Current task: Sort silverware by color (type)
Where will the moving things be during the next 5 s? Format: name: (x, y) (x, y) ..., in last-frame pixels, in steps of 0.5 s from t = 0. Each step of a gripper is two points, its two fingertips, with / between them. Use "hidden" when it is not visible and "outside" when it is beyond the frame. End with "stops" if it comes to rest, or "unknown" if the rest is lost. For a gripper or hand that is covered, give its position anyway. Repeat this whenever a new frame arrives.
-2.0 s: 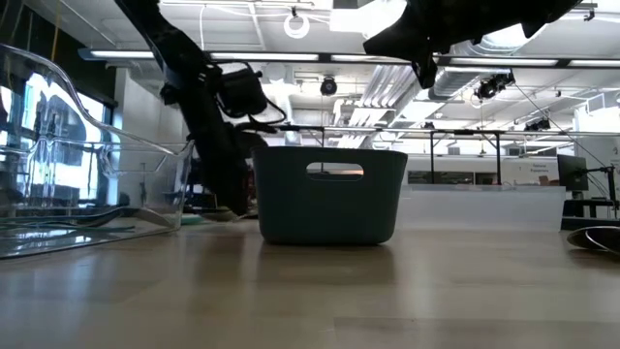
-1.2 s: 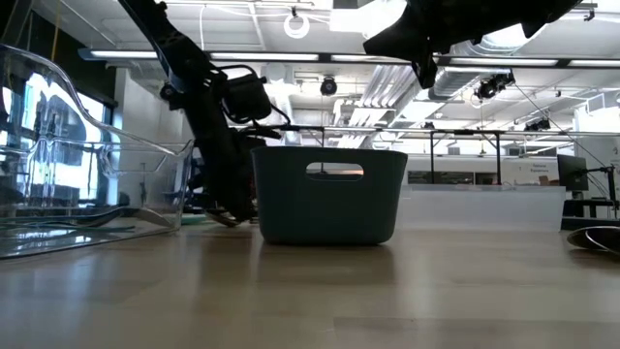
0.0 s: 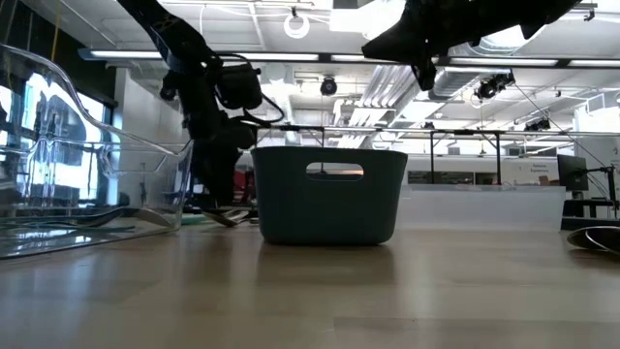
metal spoon with teal handle: (221, 217) (221, 217) (221, 217) (223, 217) (225, 216) (225, 218) (234, 218) (238, 216) (242, 205) (230, 128) (242, 62)
robot's left gripper: (223, 203)/(230, 201) (210, 199)/(220, 193) (190, 207)/(202, 203) (204, 205)/(217, 201) (204, 207)/(217, 203) (208, 207)/(219, 204) (218, 217)/(227, 215) (226, 215)/(233, 213) (234, 205)/(234, 204) (225, 135)/(225, 135) (206, 59)/(206, 59)
robot's right gripper: (364, 55)/(364, 55) (358, 77)/(358, 77) (359, 78)/(359, 78) (360, 80)/(360, 80) (360, 80)/(360, 80) (360, 80)/(360, 80) (360, 81)/(360, 81) (360, 81)/(360, 81) (360, 81)/(360, 81) (353, 62)/(353, 62) (342, 1)/(342, 2)

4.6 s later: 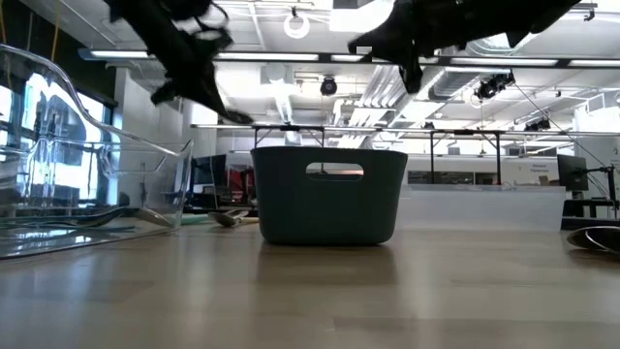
metal spoon with teal handle: (227, 110) (246, 50) (262, 3) hidden (288, 5) (290, 6) (292, 8) (335, 21) (337, 23) (313, 23) (305, 25)
robot's left gripper: (222, 114)/(222, 114) (213, 46)/(213, 46) (258, 10)/(258, 10) outside (272, 12)/(272, 12) (275, 18)/(275, 18) (277, 22)/(277, 22) (270, 40)/(273, 24) (267, 24)/outside (279, 25)/outside (316, 41)/(319, 10)
robot's right gripper: (349, 48)/(349, 48) outside outside outside outside outside outside outside outside outside outside

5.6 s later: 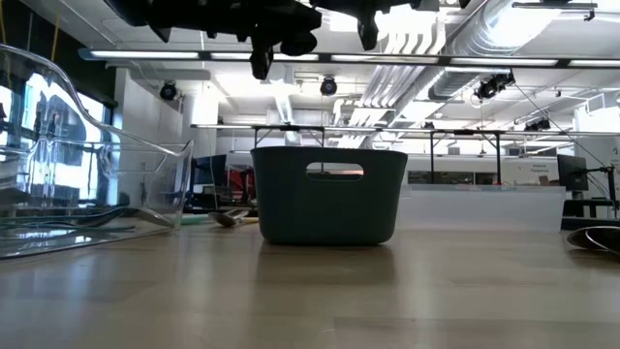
metal spoon with teal handle: (304, 25) (304, 24) (294, 22) (274, 18) (255, 16) (237, 13) (230, 12) (229, 11) (208, 8) (133, 23) (97, 78)
robot's left gripper: (321, 25)/(321, 23) (321, 26)/(321, 25) (317, 32)/(317, 31) (269, 13)/(269, 13) (241, 9)/(241, 9) (241, 9)/(241, 9) (241, 9)/(241, 8) (241, 6)/(241, 6) (239, 1)/(239, 1) (135, 6)/(135, 6) (49, 103)/(49, 103)
robot's right gripper: outside outside outside/(330, 14) (381, 11)/(382, 31) (385, 1)/(384, 22) (385, 3)/(384, 21) (385, 1)/(384, 20) (386, 3)/(386, 4) (387, 1)/(387, 1) (387, 6)/(387, 6) (388, 19)/(388, 19)

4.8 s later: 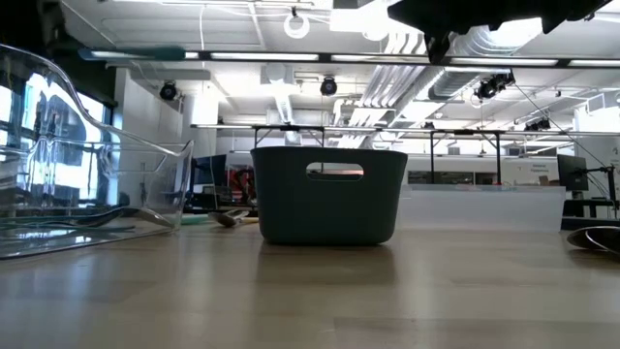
metal spoon with teal handle: (102, 50) (90, 120) (78, 170) (68, 206) (66, 217) stops
robot's left gripper: (46, 59)/(46, 59) (42, 144)/(42, 144) (25, 180)/(25, 180) (20, 222)/(20, 222) (24, 222)/(25, 222) (24, 179)/(25, 174) outside (245, 5)/outside (248, 8)/(248, 8) stops
robot's right gripper: (388, 15)/(388, 15) (389, 23)/(389, 23) (389, 23)/(389, 23) (389, 24)/(389, 24) (389, 25)/(389, 25) (390, 26)/(390, 26) (388, 7)/(388, 7) outside outside outside outside

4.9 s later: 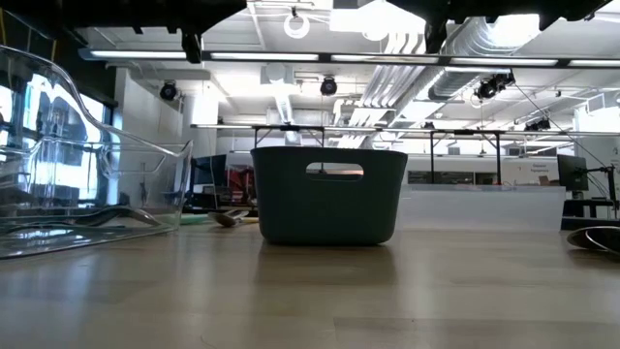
metal spoon with green handle: (597, 238) (597, 238) (597, 238) (597, 238) (597, 238) (598, 239) (600, 239) (599, 239) (592, 203) (487, 125) (351, 54)
robot's left gripper: (248, 3)/(248, 3) (248, 3)/(248, 3) (248, 5)/(248, 5) (248, 6)/(248, 6) (248, 7)/(248, 7) (248, 12)/(248, 12) (248, 12)/(248, 12) (248, 21)/(248, 21) (248, 24)/(248, 24) (248, 28)/(248, 26) (249, 23)/(249, 9)
robot's right gripper: outside outside (569, 19)/(572, 50) outside outside outside outside outside outside (471, 128)/(472, 130) (335, 21)/(336, 23)

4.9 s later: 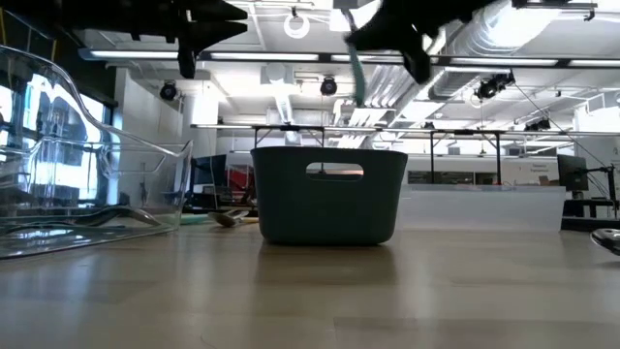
metal spoon with green handle: (354, 53) (342, 57) (330, 60) (318, 63) (322, 174) (327, 214) (319, 221) (312, 228) stops
dark green plastic basket: (328, 195) (328, 195) (328, 195) (328, 195) (333, 195) (337, 194) (324, 194) (312, 195) stops
robot's left gripper: (248, 27)/(248, 18) outside outside outside outside outside outside outside outside stops
robot's right gripper: (348, 44)/(348, 45) outside outside (312, 62)/(313, 63) (317, 173)/(318, 174) (320, 210)/(322, 210) (313, 209)/(319, 212) (300, 192)/(315, 200) (366, 131)/(374, 141) (357, 31)/(357, 54) outside/(342, 9)

